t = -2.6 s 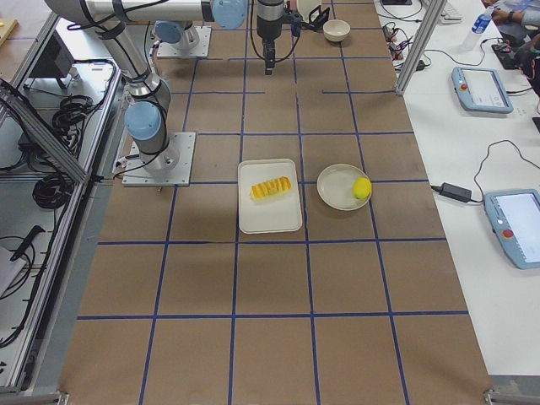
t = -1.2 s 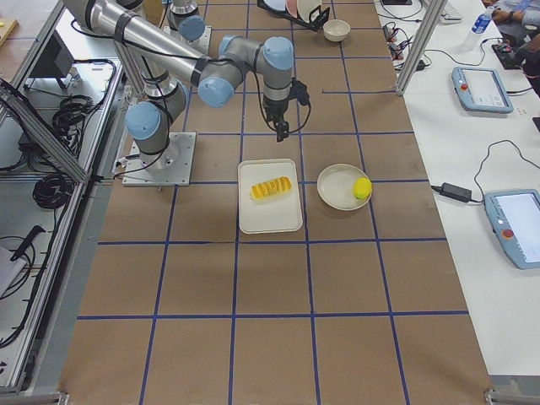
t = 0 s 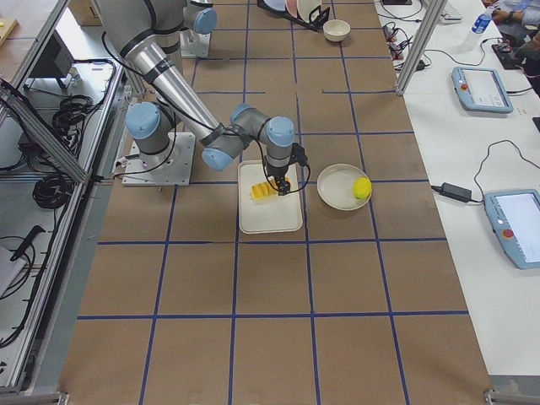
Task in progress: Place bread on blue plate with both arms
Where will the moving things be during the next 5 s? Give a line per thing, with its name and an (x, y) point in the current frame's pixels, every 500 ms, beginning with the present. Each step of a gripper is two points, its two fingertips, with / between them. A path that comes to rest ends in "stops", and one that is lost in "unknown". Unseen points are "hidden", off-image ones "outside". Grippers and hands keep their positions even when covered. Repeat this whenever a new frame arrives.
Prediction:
yellow ridged bread: (271, 187) (273, 169) (275, 152) (276, 125) (272, 79) (270, 63) (269, 59) stops
blue plate: (275, 2) (275, 2) (275, 2) (275, 2) hidden hidden hidden hidden (286, 10) (287, 34) (289, 60)
left gripper: (283, 194)/(279, 186) (281, 175)/(279, 167) (280, 155)/(278, 149) (277, 128)/(276, 122) (273, 82)/(273, 76) (271, 65)/(271, 60) (270, 62)/(270, 57) stops

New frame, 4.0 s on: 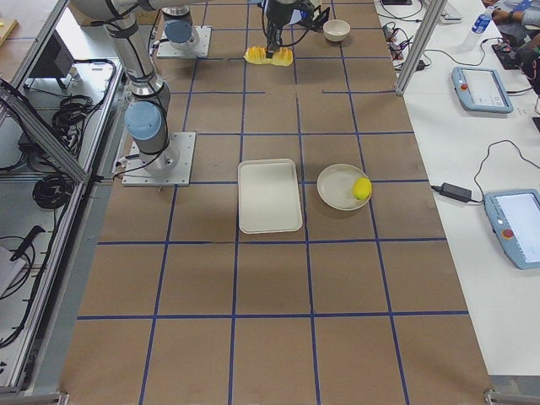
yellow ridged bread: (268, 56) (268, 57) (267, 58) (269, 60) (278, 61) (292, 65) (301, 77) (301, 81) (301, 85) stops
blue plate: (286, 10) (288, 36) (289, 62) (292, 81) (296, 85) stops
left gripper: (269, 58)/(269, 53) (269, 59)/(269, 54) (268, 61)/(268, 56) (270, 62)/(270, 57) (279, 64)/(279, 59) (293, 68)/(293, 63) (301, 80)/(301, 74) (303, 82)/(303, 77) (305, 85)/(304, 79) (299, 81)/(299, 76) (289, 79)/(289, 73)
right gripper: outside outside outside (300, 65)/(300, 62) (305, 61)/(305, 57) (305, 39)/(305, 35) outside outside outside outside outside

